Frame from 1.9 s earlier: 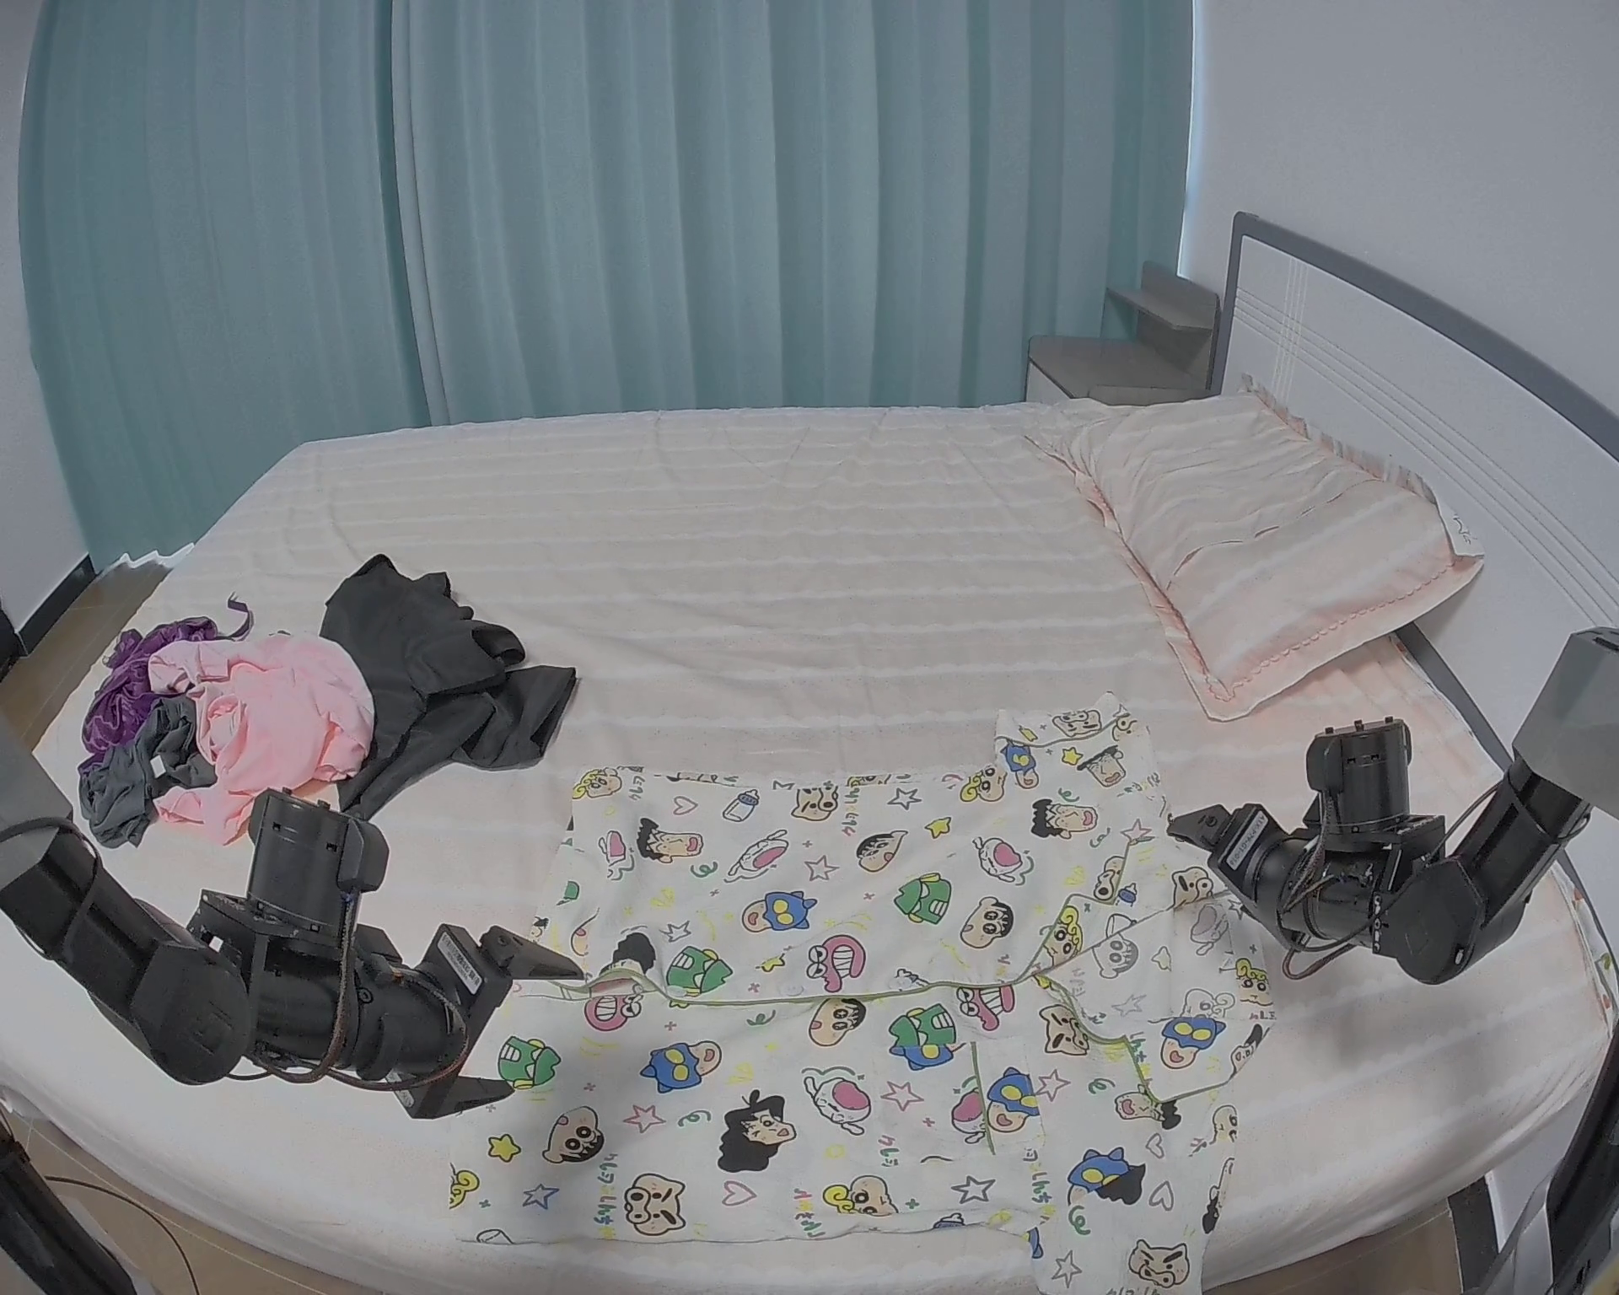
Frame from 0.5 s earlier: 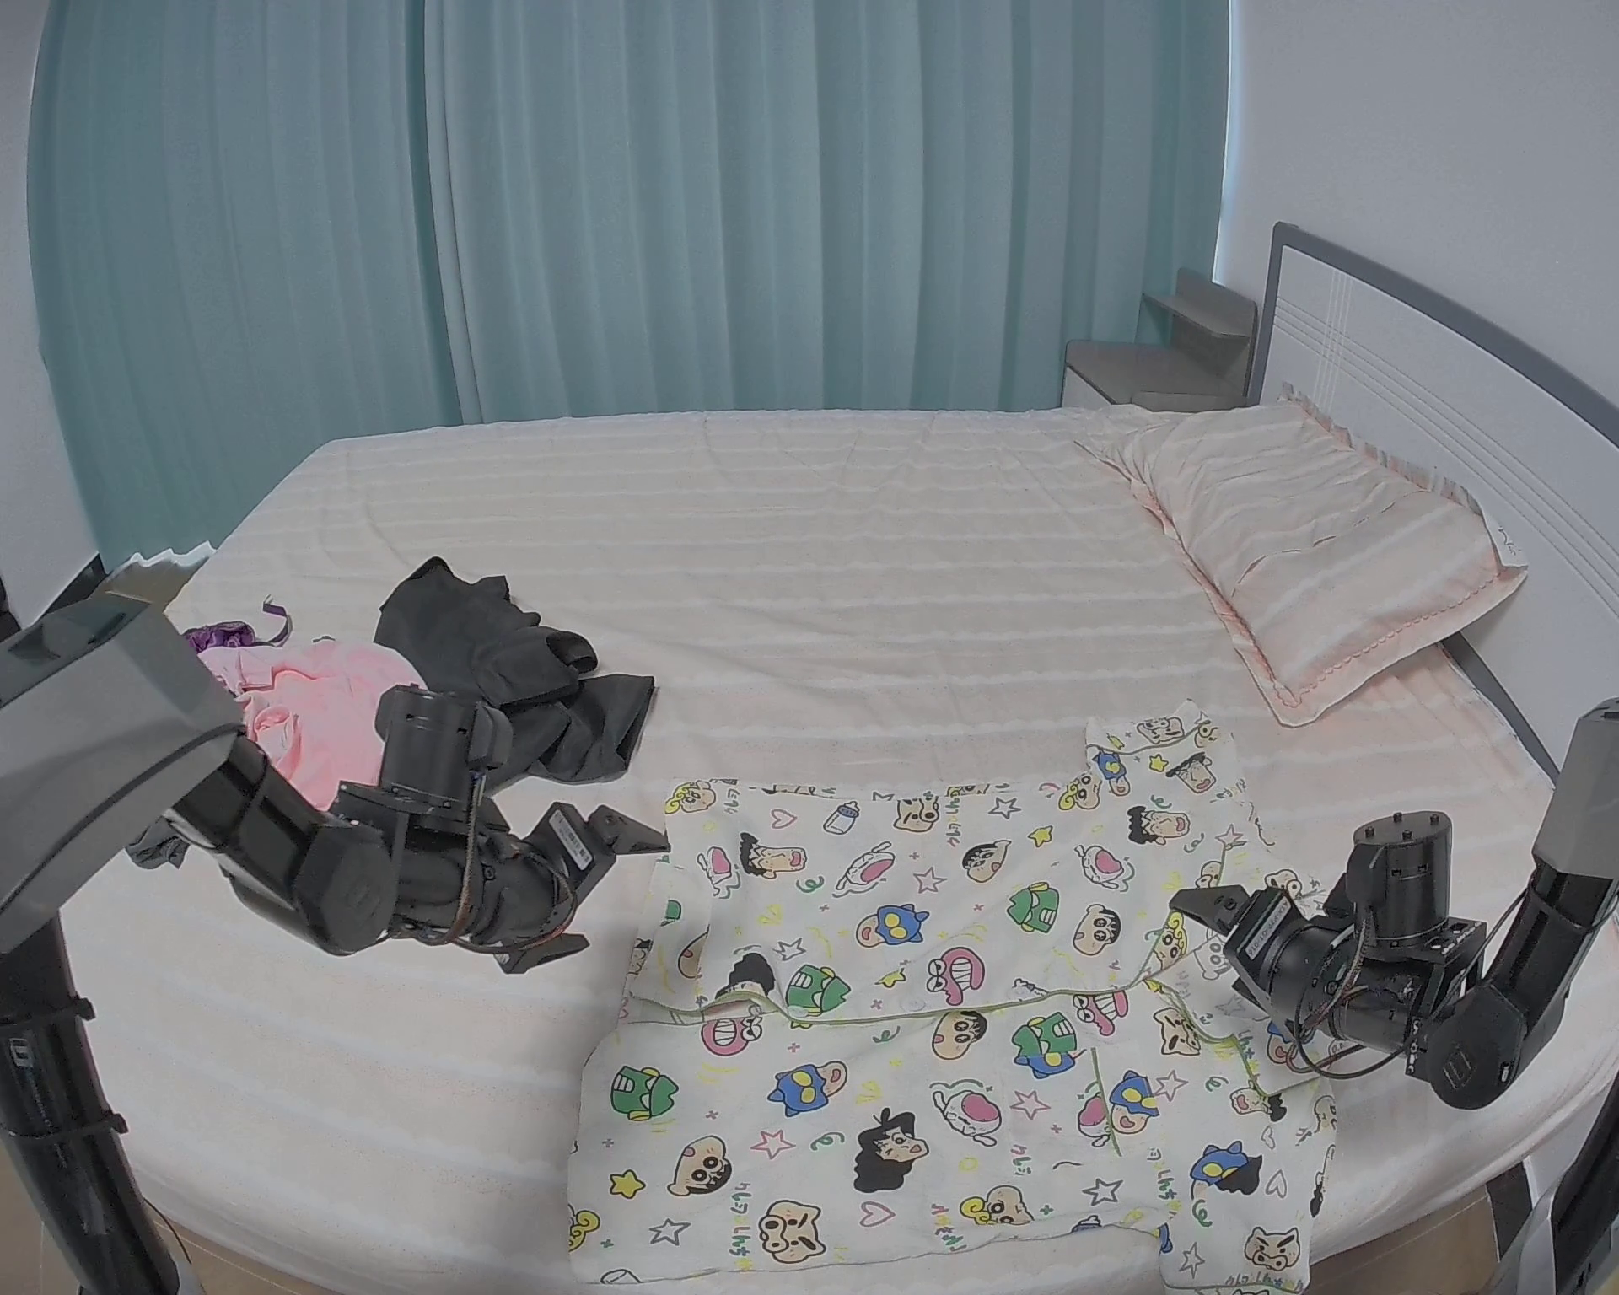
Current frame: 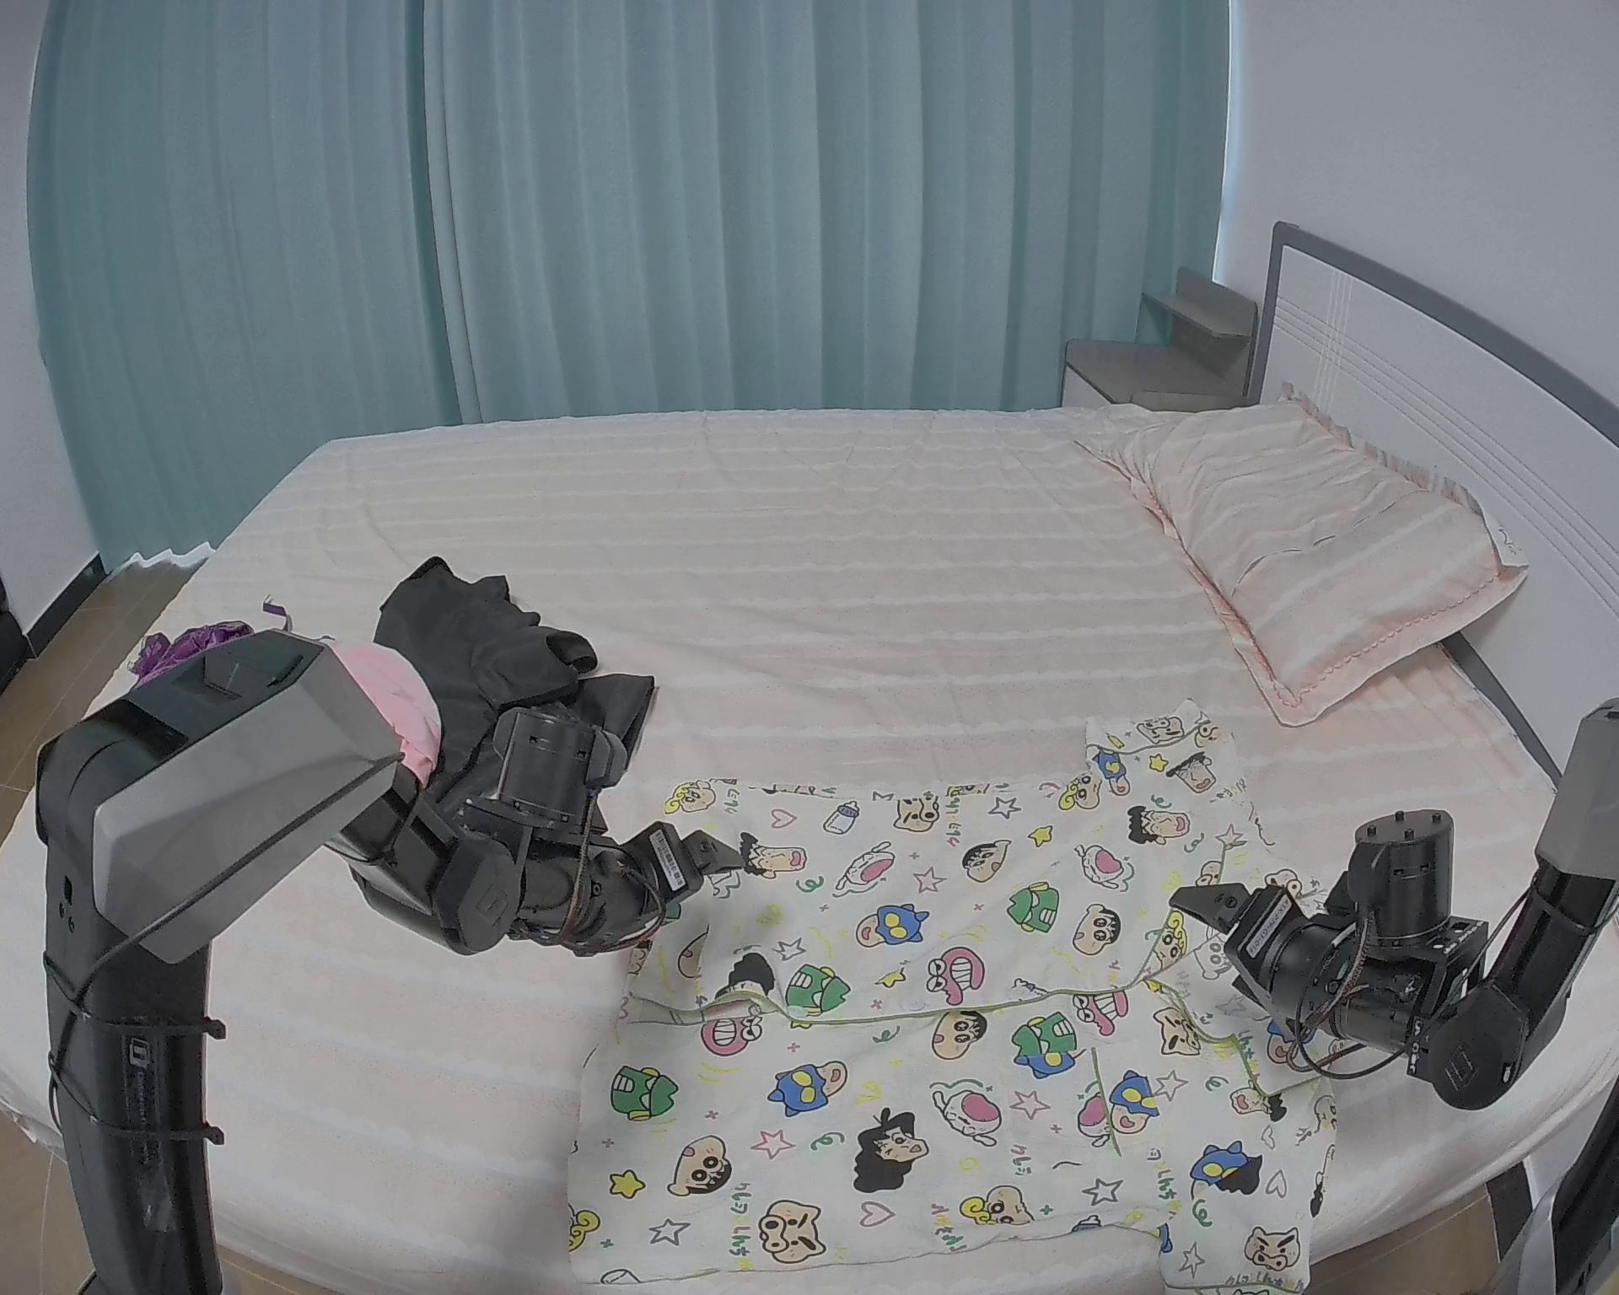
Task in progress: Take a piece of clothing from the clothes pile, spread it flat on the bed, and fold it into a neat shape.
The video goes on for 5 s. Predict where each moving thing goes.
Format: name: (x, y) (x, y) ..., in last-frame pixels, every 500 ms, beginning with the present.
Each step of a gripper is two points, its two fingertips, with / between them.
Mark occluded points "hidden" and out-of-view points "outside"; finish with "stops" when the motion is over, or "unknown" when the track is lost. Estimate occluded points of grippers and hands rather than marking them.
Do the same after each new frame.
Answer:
white cartoon-print pajama shirt: (971, 1012) (971, 1012) (971, 1012) (971, 1012) (971, 1012) (969, 1012) (967, 1012) (966, 1012) (966, 1012) (964, 964) (959, 941)
robot's left gripper: (642, 922)/(735, 864) (641, 941)/(738, 902) (665, 938)/(719, 916) (678, 942)/(682, 941) (624, 941)/(628, 940) (607, 942)/(610, 941) (596, 947)/(600, 947) (520, 941)/(620, 908) (504, 1053)/(595, 980) (535, 1145)/(625, 1068) (523, 1219)/(614, 1157)
robot's right gripper: (1178, 899)/(1238, 978) (1178, 899)/(1238, 978) (1178, 900)/(1239, 979) (1179, 898)/(1239, 977) (1181, 898)/(1240, 977) (1181, 896)/(1241, 975) (1182, 896)/(1241, 975) (1185, 903)/(1245, 980) (1189, 918)/(1255, 989) (1197, 933)/(1267, 997) (1206, 968)/(1285, 1020)

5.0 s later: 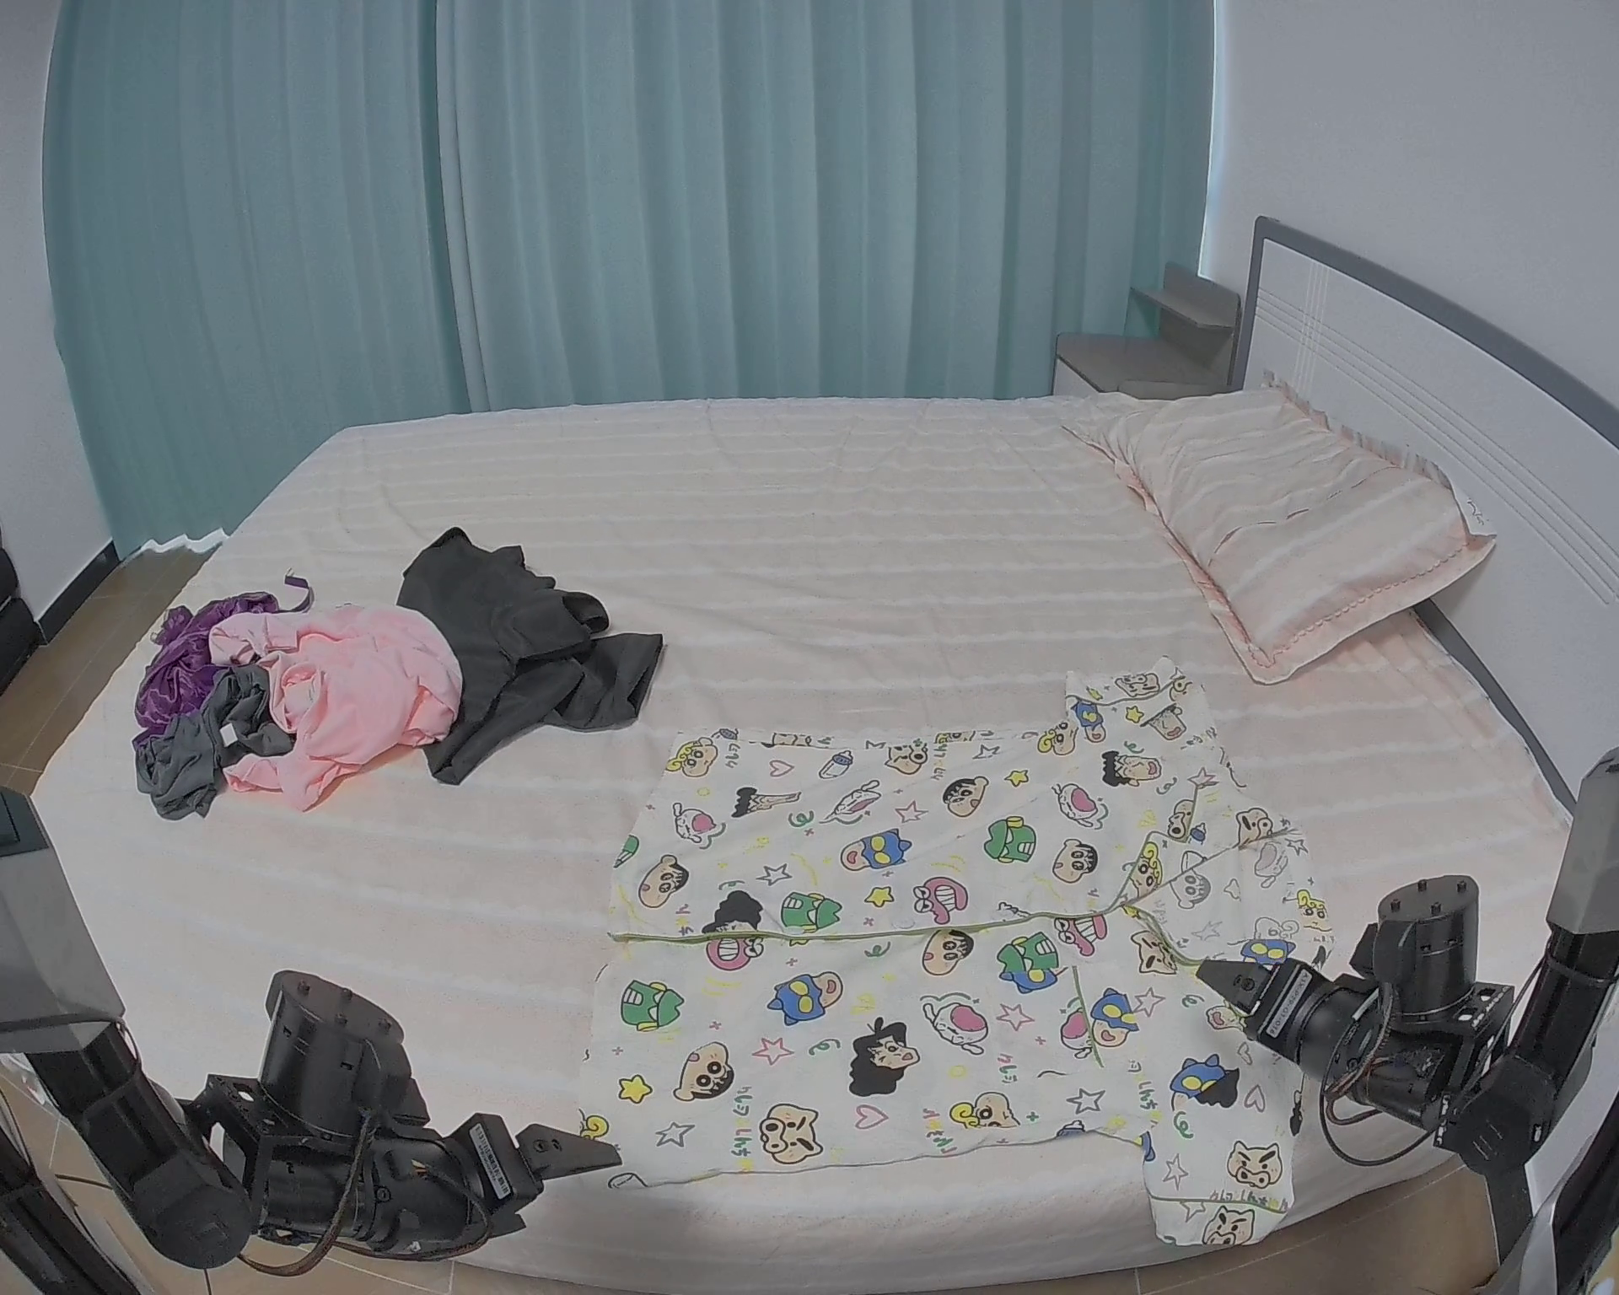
white cartoon-print pajama shirt: (959, 941) (959, 933) (955, 901) (954, 888) (954, 888) (958, 886) (963, 880) (969, 873) (975, 866) stops
robot's left gripper: (523, 1219)/(614, 1157) (530, 1213)/(620, 1152) (543, 1184)/(636, 1124) (574, 1121)/(683, 1080) (588, 1108)/(701, 1081) (631, 1079)/(636, 1077) (628, 992)/(633, 990) (600, 957)/(604, 954) (600, 961)/(603, 958) stops
robot's right gripper: (1206, 968)/(1285, 1020) (1202, 980)/(1281, 1029) (1198, 982)/(1277, 1031) (1204, 965)/(1282, 1015) (1205, 964)/(1282, 1015) (1214, 964)/(1291, 1015) (1234, 965)/(1315, 1001) (1214, 975)/(1292, 1001) (1209, 990)/(1220, 993) (1233, 925)/(1237, 926) (1271, 921)/(1338, 953)

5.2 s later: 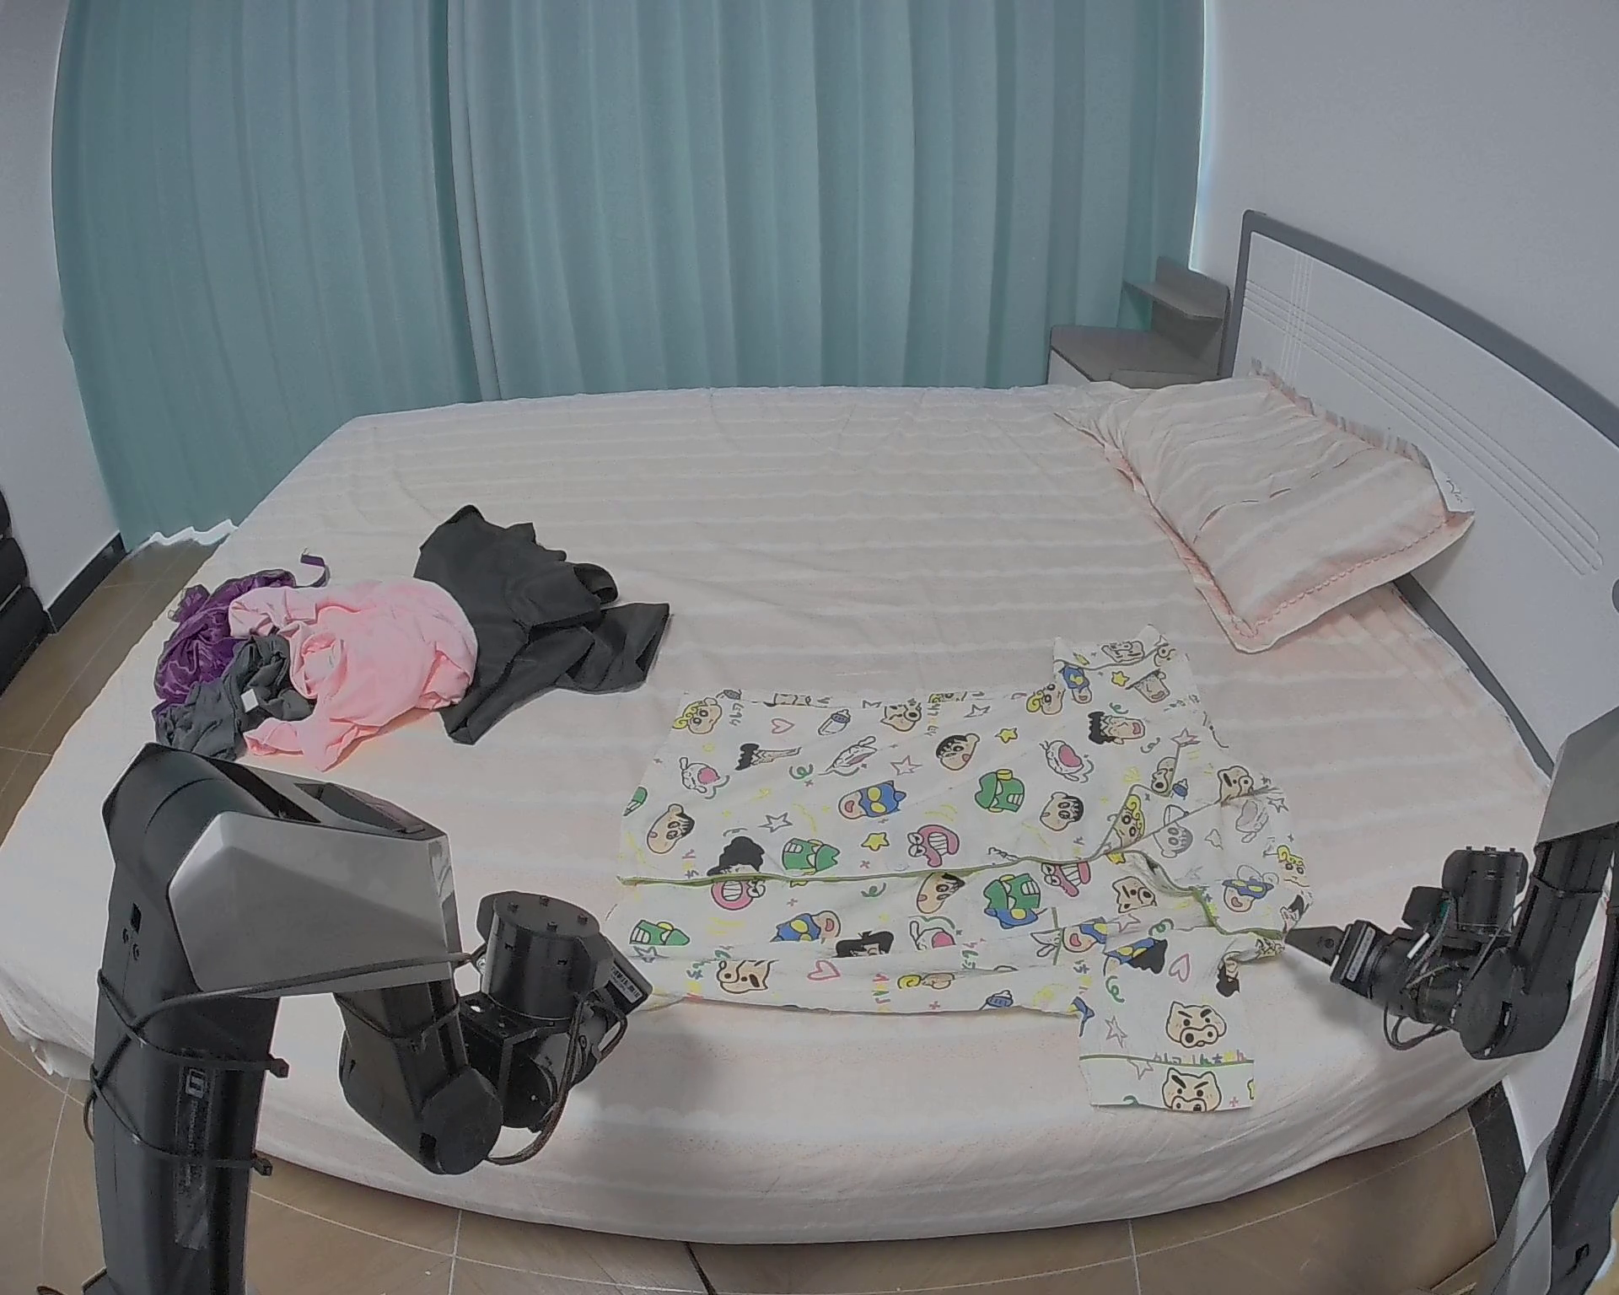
white cartoon-print pajama shirt: (976, 855) (976, 855) (976, 855) (976, 855) (976, 855) (976, 863) (974, 876) (971, 892) (968, 915) stops
robot's left gripper: (602, 970)/(606, 966) (603, 973)/(607, 970) (603, 974)/(608, 971) (604, 974)/(608, 971) (604, 974)/(608, 971) (605, 980)/(609, 977) (606, 995)/(611, 992) (608, 1055)/(613, 1054) (603, 1109)/(609, 1109) (593, 1129)/(599, 1128) (608, 1074)/(613, 1073)
robot's right gripper: (1290, 936)/(1351, 972) (1244, 1049)/(1313, 1045) (1188, 1091)/(1258, 1077) (1183, 1082)/(1253, 1068) (1177, 1084)/(1236, 1073) (1238, 1078)/(1242, 1078) (1269, 1086)/(1272, 1086) (1313, 1125)/(1316, 1124) (1327, 1143)/(1330, 1142) (1334, 1163)/(1337, 1161) (1338, 1087)/(1341, 1086)

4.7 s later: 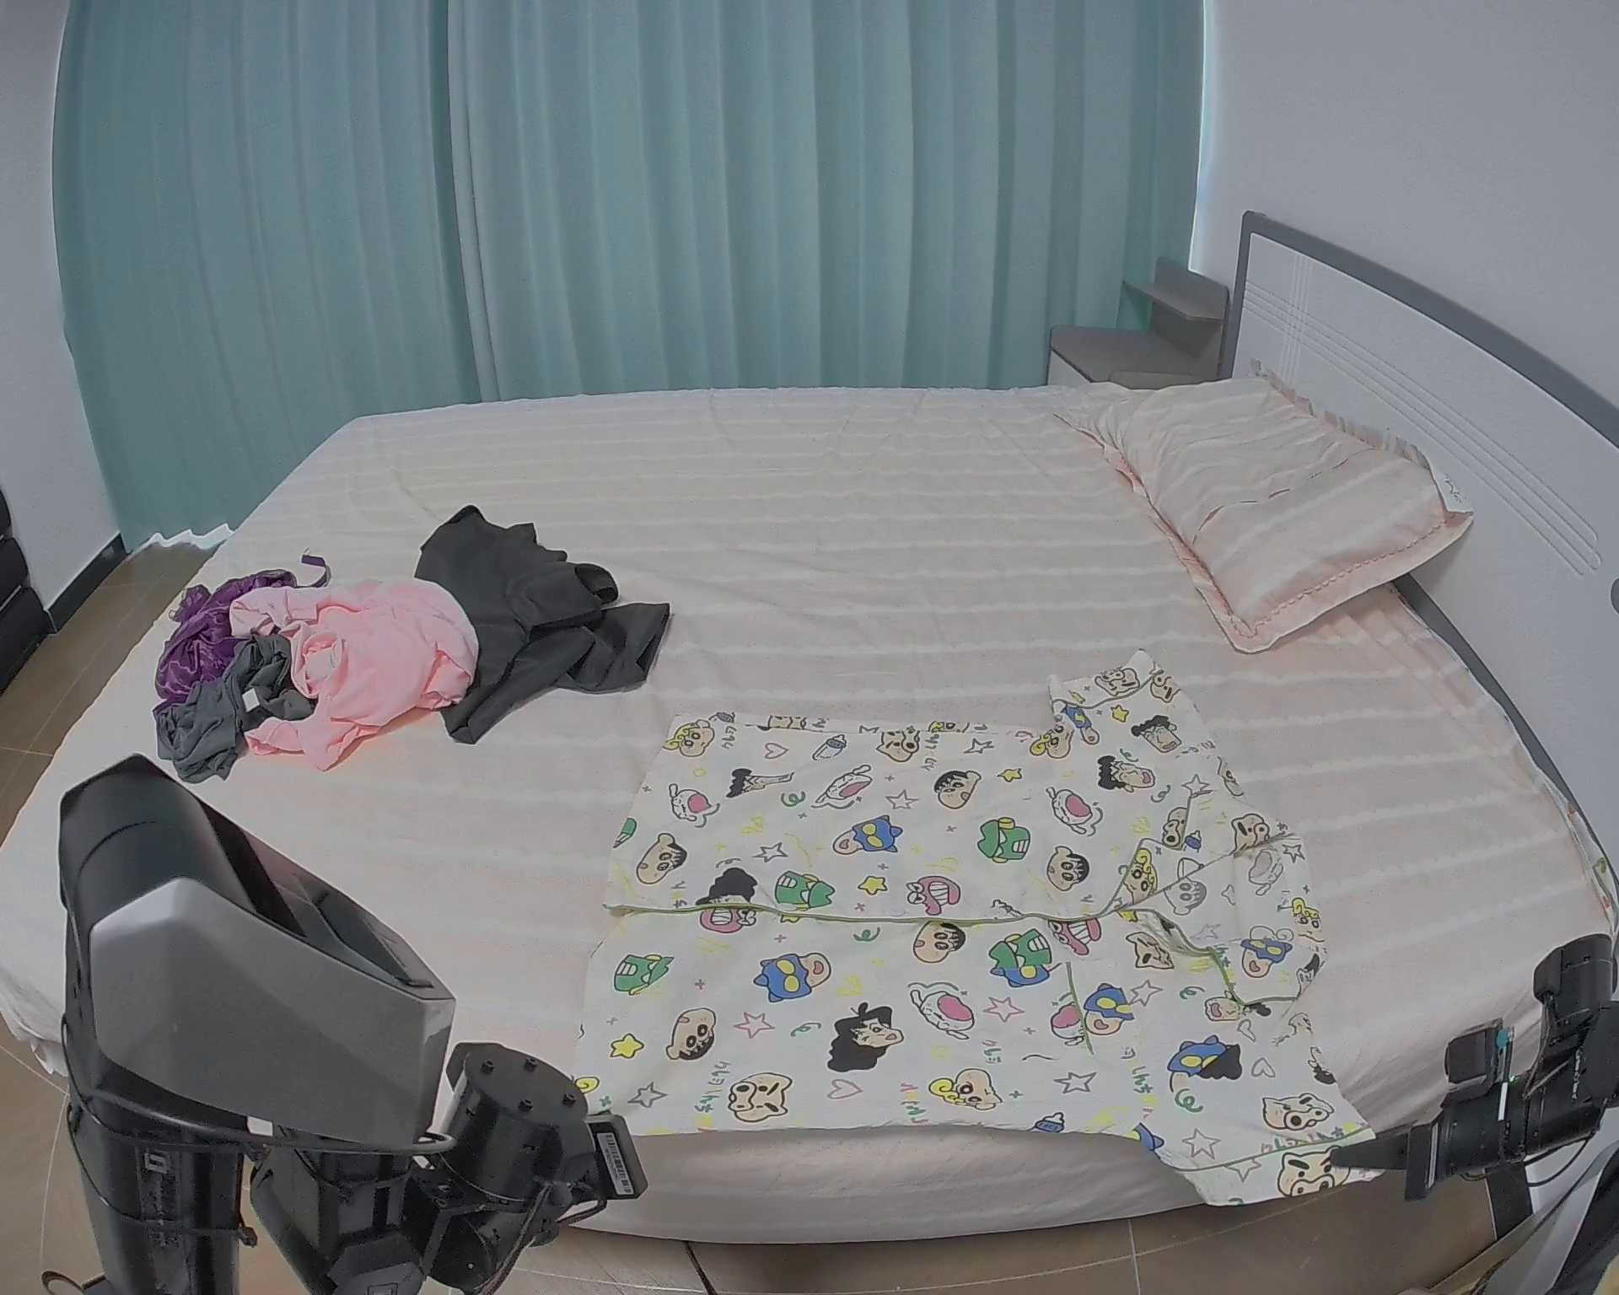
white cartoon-print pajama shirt: (966, 928) (966, 913) (966, 883) (966, 876) (964, 869) stops
robot's left gripper: (596, 1116)/(602, 1116) (618, 1052)/(624, 1051) (631, 983)/(636, 980) (622, 1000)/(627, 997) (630, 929)/(635, 925) (650, 881)/(654, 877) (667, 875)/(671, 871) (631, 915)/(702, 848) (572, 926)/(650, 834) (566, 978)/(637, 868) (597, 1026)/(673, 917)
robot's right gripper: (1335, 1157)/(1337, 1155) (1336, 1033)/(1338, 1033) (1324, 940)/(1327, 941) (1315, 906)/(1317, 907) (1305, 875)/(1307, 876) (1285, 832)/(1287, 834) (1264, 832)/(1266, 835) (1244, 821)/(1285, 867) (1264, 792)/(1308, 870) (1213, 818)/(1265, 900) (1197, 837)/(1250, 915)

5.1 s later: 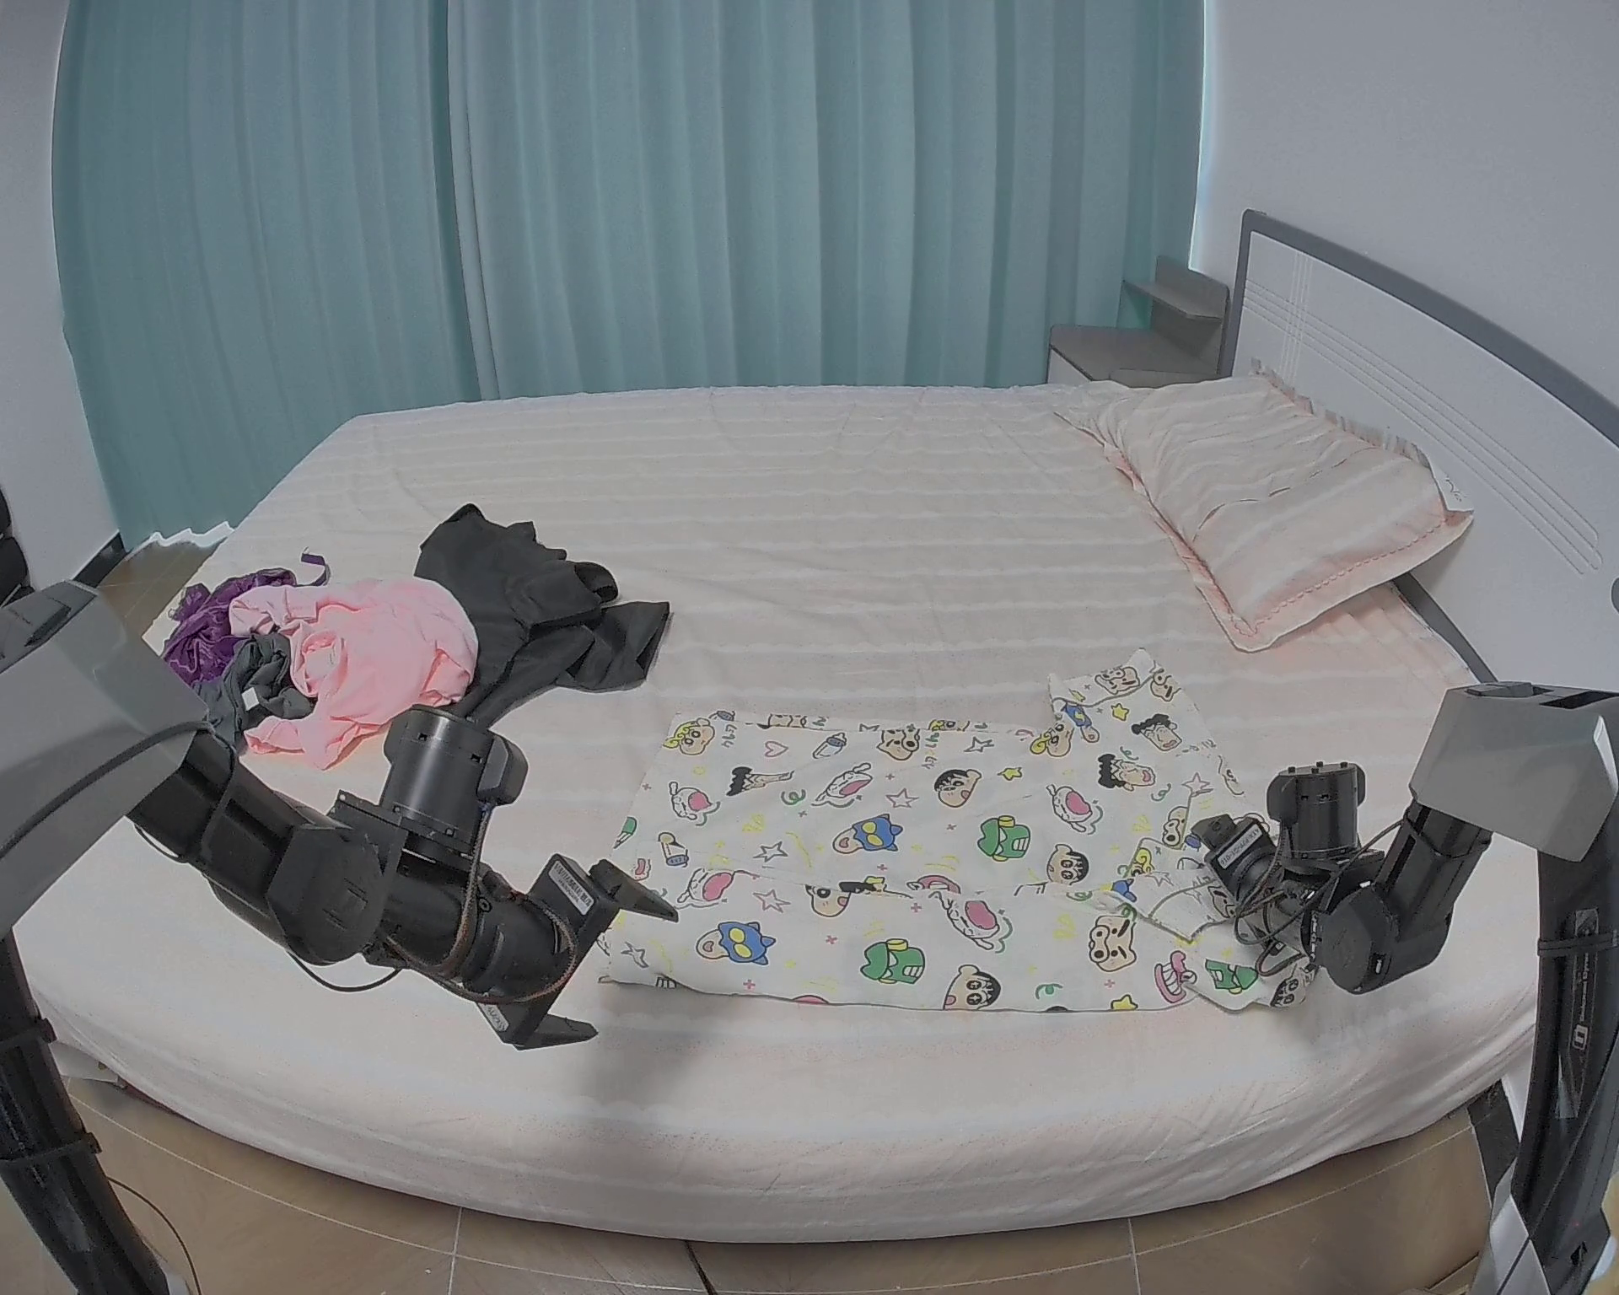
robot's right gripper: (1202, 831)/(1253, 906) (1256, 869)/(1258, 872) (1273, 886)/(1275, 890) (1277, 869)/(1281, 873) (1276, 896)/(1280, 899) (1261, 965)/(1283, 982) (1160, 935)/(1247, 994) (983, 944)/(1084, 992) (965, 891)/(1063, 940) (978, 852)/(1073, 897) (984, 853)/(1080, 899)

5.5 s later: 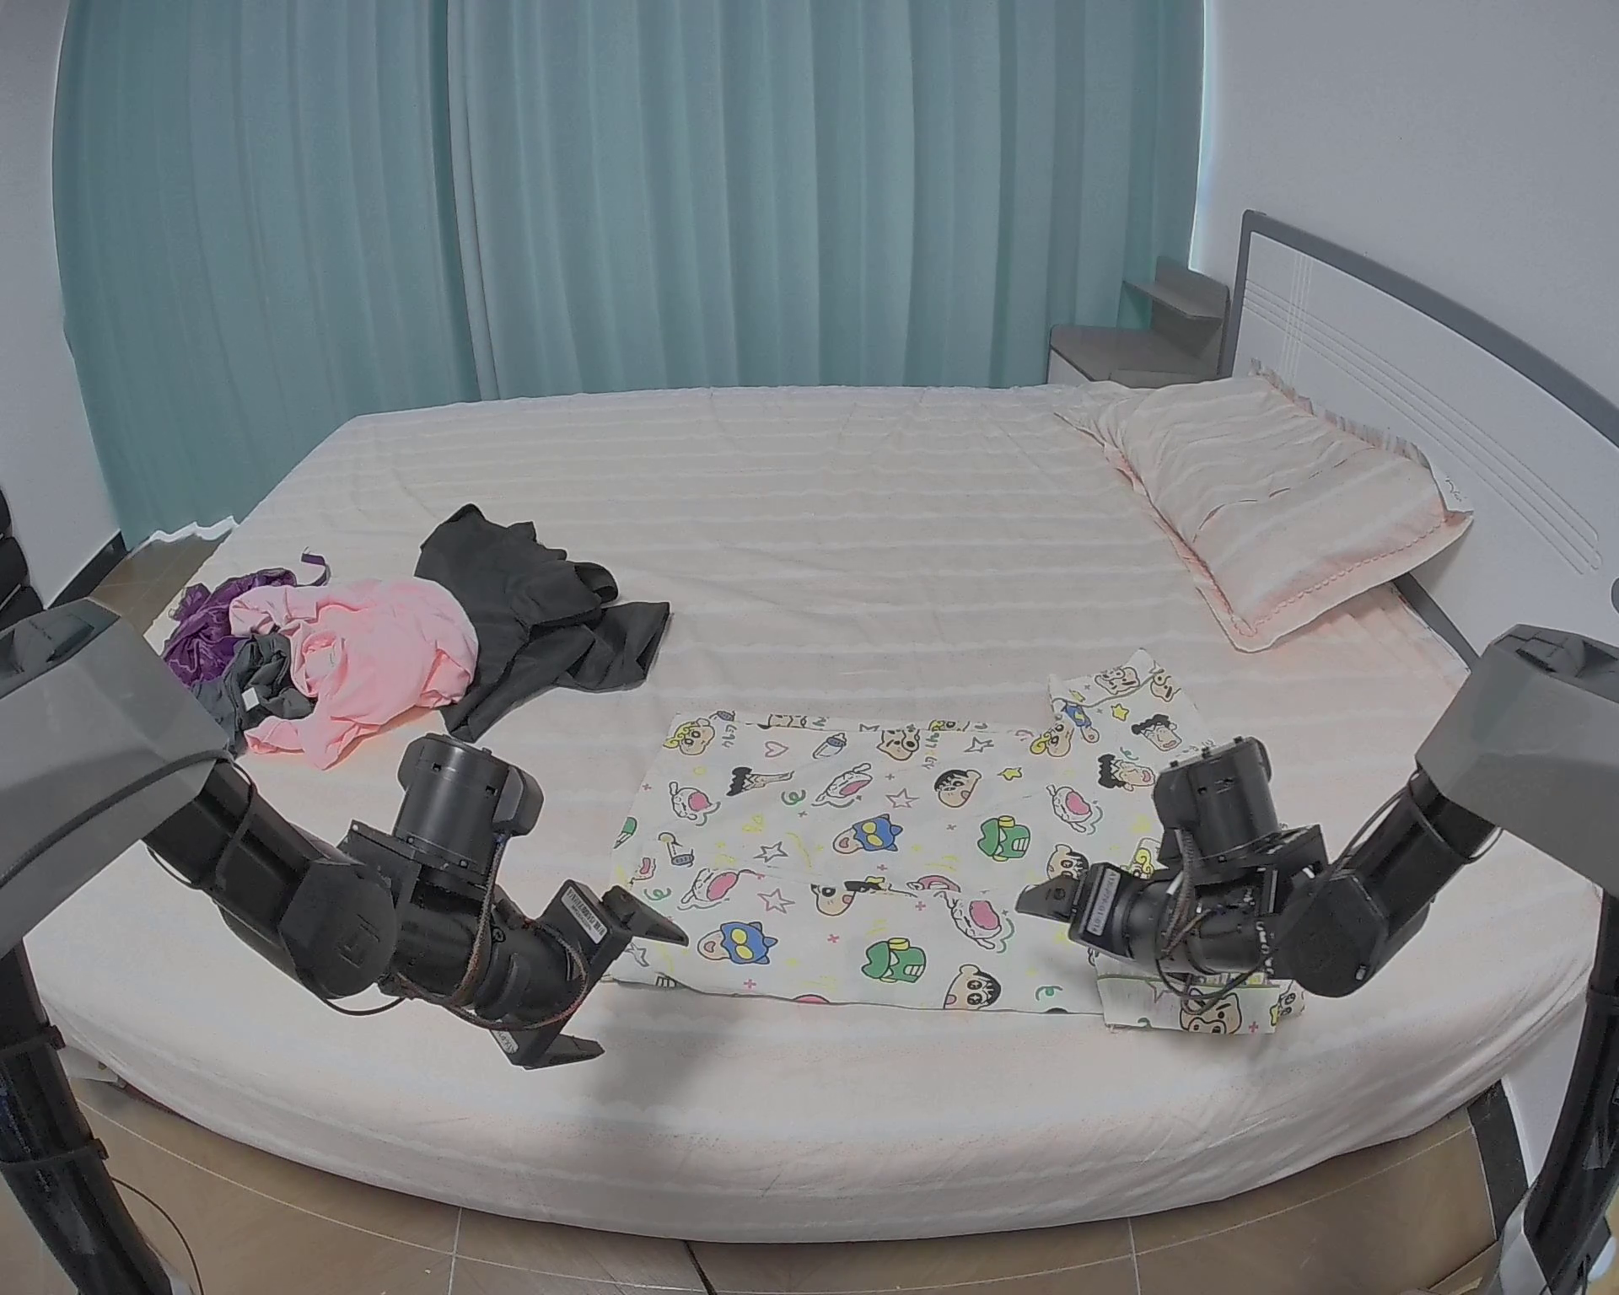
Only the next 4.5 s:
robot's right gripper: (1029, 900)/(1126, 944) (1125, 898)/(1205, 945) (1133, 886)/(1207, 934) (1212, 873)/(1280, 902) (1227, 934)/(1287, 932) (1213, 942)/(1268, 941) (1248, 932)/(1251, 932) (1254, 891)/(1257, 891) (1235, 877)/(1279, 887) (1270, 860)/(1328, 889)

